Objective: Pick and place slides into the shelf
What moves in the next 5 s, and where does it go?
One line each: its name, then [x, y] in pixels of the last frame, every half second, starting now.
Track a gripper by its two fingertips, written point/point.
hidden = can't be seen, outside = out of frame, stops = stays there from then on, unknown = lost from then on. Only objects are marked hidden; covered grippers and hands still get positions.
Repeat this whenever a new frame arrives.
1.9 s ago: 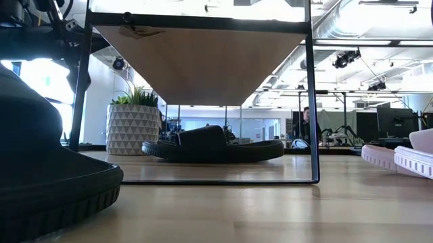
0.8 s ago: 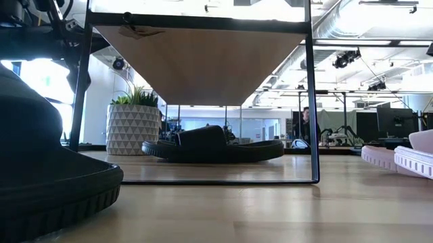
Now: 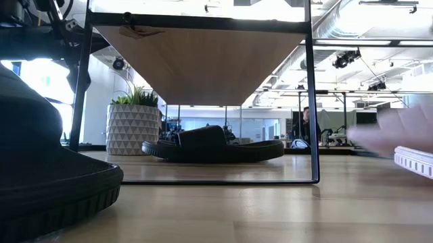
pink slide sandal: [410, 132] [388, 78] [363, 97] [334, 130] [306, 130] [306, 133] [299, 141] [292, 148] [290, 151] stops
robot's right gripper: outside [382, 23]/[382, 23] [345, 75]/[345, 75] [304, 105]/[304, 105] [284, 105]/[284, 105] [287, 110]/[284, 109] [288, 116]/[279, 111] [335, 46]/[331, 56] [414, 72]/[414, 74] [410, 127]/[410, 127] [402, 158]/[402, 158]

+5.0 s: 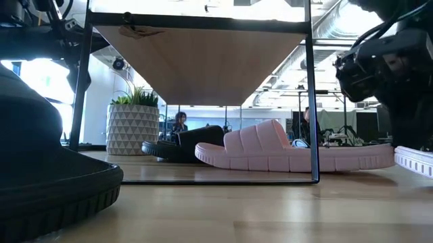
pink slide sandal: [290, 151] [262, 151] [238, 150] [221, 148] [221, 149] [221, 150] [207, 150] stops
robot's right gripper: [402, 158]/[402, 158] [358, 156]/[358, 156] [324, 148]/[324, 148] [310, 142]/[310, 142] [308, 137]/[308, 137] [311, 151]/[311, 151] [301, 157]/[301, 157] [325, 107]/[325, 107] outside outside outside

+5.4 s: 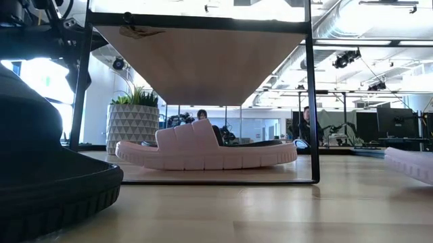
pink slide sandal: [422, 164] [417, 163] [411, 144] [401, 127] [380, 126] [358, 132] [341, 137] [323, 143] [314, 143] [313, 148] [313, 154]
robot's left gripper: [114, 42]/[114, 42] [114, 42]/[114, 42] [114, 42]/[114, 42] [114, 42]/[114, 42] [114, 42]/[114, 42] [114, 42]/[114, 42] [114, 43]/[114, 42] [114, 42]/[114, 42] [114, 43]/[114, 42] [114, 42]/[114, 42] outside
robot's right gripper: outside outside outside [426, 77]/[426, 77] [365, 91]/[365, 91] [342, 104]/[342, 104] [335, 95]/[335, 95] [316, 107]/[316, 107] [302, 103]/[302, 103] [305, 99]/[311, 111] [307, 98]/[314, 112]

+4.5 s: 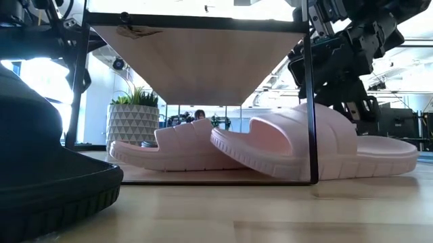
pink slide sandal: [200, 150] [200, 150] [200, 150] [200, 150] [200, 150] [200, 150] [201, 150] [203, 150] [208, 149] stops
robot's left gripper: [114, 42]/[114, 42] outside outside [70, 78]/[70, 78] [97, 135]/[97, 135] [103, 138]/[103, 138] [103, 149]/[103, 149] [120, 155]/[120, 155] [132, 153]/[132, 153] stops
robot's right gripper: [305, 99]/[311, 111] [307, 98]/[314, 112] [312, 89]/[319, 102] [336, 97]/[343, 107] [349, 111]/[355, 117] [314, 125]/[315, 125] [291, 150]/[291, 150] [285, 153]/[285, 153] [290, 156]/[290, 156] [292, 139]/[292, 139] [376, 126]/[376, 126]

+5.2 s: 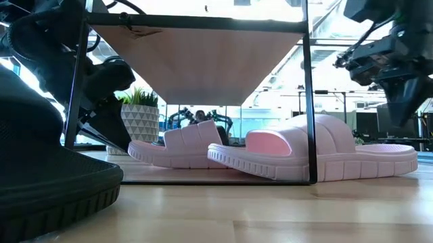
pink slide sandal: [313, 154] [313, 154] [281, 154] [250, 153] [220, 154] [207, 154] stops
robot's left gripper: [133, 151]/[133, 151] [133, 151]/[133, 151] [133, 151]/[133, 151] [134, 151]/[134, 151] [133, 151]/[133, 151] [130, 154]/[130, 154] [129, 153]/[129, 153] [130, 153]/[130, 153] [129, 154]/[129, 154] [119, 149]/[119, 149] [104, 129]/[104, 129]
robot's right gripper: [397, 126]/[397, 126] [404, 146]/[404, 146] [386, 156]/[386, 156] [361, 147]/[361, 147] [340, 156]/[340, 156] [326, 146]/[326, 146] [337, 148]/[337, 148] [314, 151]/[314, 151] [300, 152]/[300, 152] [297, 154]/[297, 154] [298, 133]/[298, 133]

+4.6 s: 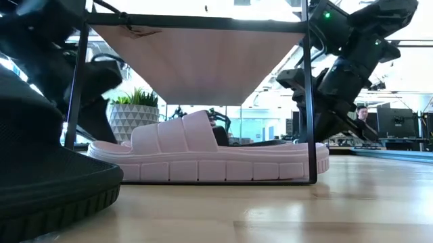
black slide sandal: [217, 147] [217, 147] [217, 147] [217, 147] [217, 147] [215, 147] [211, 147] [208, 147] stops
robot's left gripper: [115, 145]/[115, 145] [103, 125]/[103, 125] [106, 118]/[106, 118] [122, 110]/[122, 110] [135, 106]/[135, 106] [136, 83]/[136, 83] [120, 76]/[120, 76] [121, 74]/[121, 74] [121, 74]/[121, 74] [118, 73]/[118, 73] outside
robot's right gripper: [299, 153]/[299, 153] [301, 132]/[301, 132] [293, 141]/[293, 141] [293, 143]/[293, 143] [294, 142]/[294, 142] [292, 142]/[292, 142] [281, 149]/[281, 149] [281, 153]/[281, 153] [276, 142]/[276, 142] [273, 140]/[273, 140] [270, 113]/[270, 113]

